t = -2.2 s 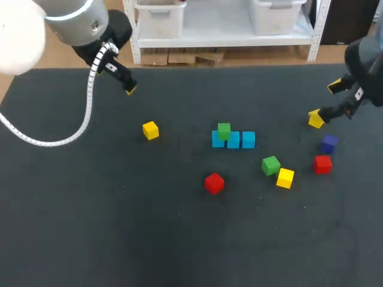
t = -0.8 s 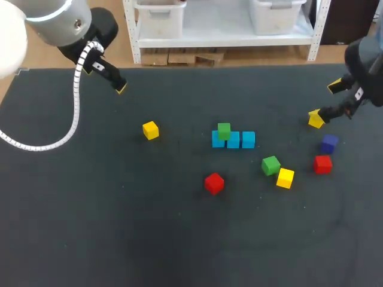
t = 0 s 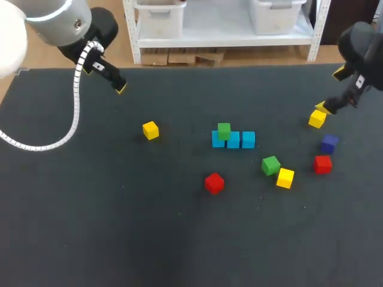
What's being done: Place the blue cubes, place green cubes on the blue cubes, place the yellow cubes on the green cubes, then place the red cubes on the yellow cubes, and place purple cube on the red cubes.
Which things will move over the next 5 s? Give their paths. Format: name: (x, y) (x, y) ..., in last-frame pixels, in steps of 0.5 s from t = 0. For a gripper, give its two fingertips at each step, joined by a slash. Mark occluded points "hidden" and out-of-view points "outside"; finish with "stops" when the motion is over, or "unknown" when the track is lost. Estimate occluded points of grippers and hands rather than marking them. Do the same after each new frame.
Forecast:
robot's right gripper: (321, 108)/(337, 79) (332, 120)/(343, 84) (330, 131)/(339, 95) (327, 138)/(336, 103) (323, 141)/(331, 107) (322, 147)/(329, 113) (313, 164)/(317, 129) (282, 174)/(295, 142) (268, 174)/(289, 152) (262, 178)/(285, 158) (258, 178)/(281, 158)

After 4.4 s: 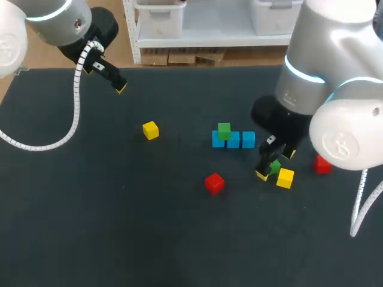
green cube: (271, 166) (271, 166) (271, 167) (269, 164) (279, 136) (268, 129) (255, 124) (249, 123) (246, 127) (244, 128) (243, 129)
robot's right gripper: (264, 177)/(287, 157) (260, 177)/(282, 157) (260, 175)/(276, 162) (265, 169)/(272, 161) (277, 141)/(279, 130) (264, 139)/(261, 127) (254, 130)/(252, 119) (247, 129)/(245, 120) (244, 133)/(243, 125) stops

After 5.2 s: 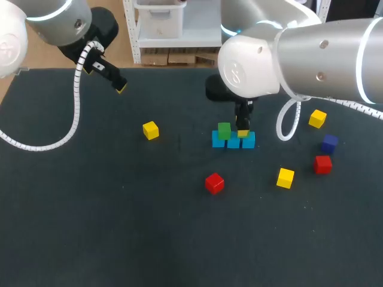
robot's right gripper: (242, 134)/(241, 126) (242, 138)/(240, 123) (247, 134)/(246, 117) (245, 132)/(245, 124) (247, 131)/(246, 123) (248, 134)/(246, 126) (247, 137)/(245, 125) (256, 132)/(256, 108) (278, 131)/(278, 105) (283, 156)/(282, 128) (288, 178)/(288, 149)

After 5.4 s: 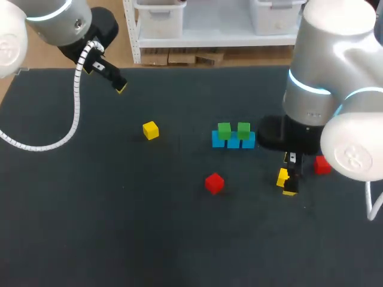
yellow cube: (285, 178) (285, 178) (284, 164) (281, 140) (268, 125) (250, 120) (238, 120) (236, 121) stops
robot's right gripper: (289, 192)/(290, 162) (288, 193)/(289, 169) (289, 179)/(289, 169) (292, 148)/(292, 137) (272, 130)/(270, 118) (253, 124)/(251, 113) (242, 125)/(240, 115) (239, 125)/(236, 115) stops

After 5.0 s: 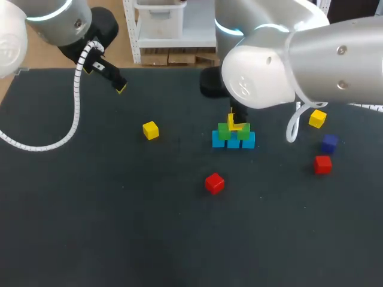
yellow cube: (317, 119) (317, 119) (317, 119) (317, 119) (317, 119) (317, 119) (317, 119) (316, 116) (307, 102) (287, 92) (267, 102)
robot's right gripper: (238, 126)/(236, 117) (238, 129)/(235, 114) (245, 121)/(244, 95) (284, 115)/(290, 89) (307, 116)/(316, 93) (316, 127)/(325, 105) (317, 129)/(326, 109) (318, 124)/(321, 116) (310, 104)/(312, 96) (289, 93)/(289, 83) (271, 107)/(269, 97)

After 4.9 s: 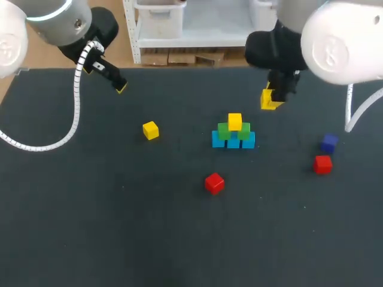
yellow cube: (269, 99) (260, 113) (254, 115) (253, 118) (251, 120) (250, 120) stops
robot's right gripper: (273, 105)/(271, 94) (264, 118)/(262, 107) (257, 120)/(256, 110) (256, 123)/(255, 114) (254, 124)/(253, 115) (252, 124)/(251, 116) (251, 125)/(250, 117) (250, 126)/(249, 118) (251, 127)/(249, 116) (255, 121)/(254, 110) (252, 124)/(251, 114)

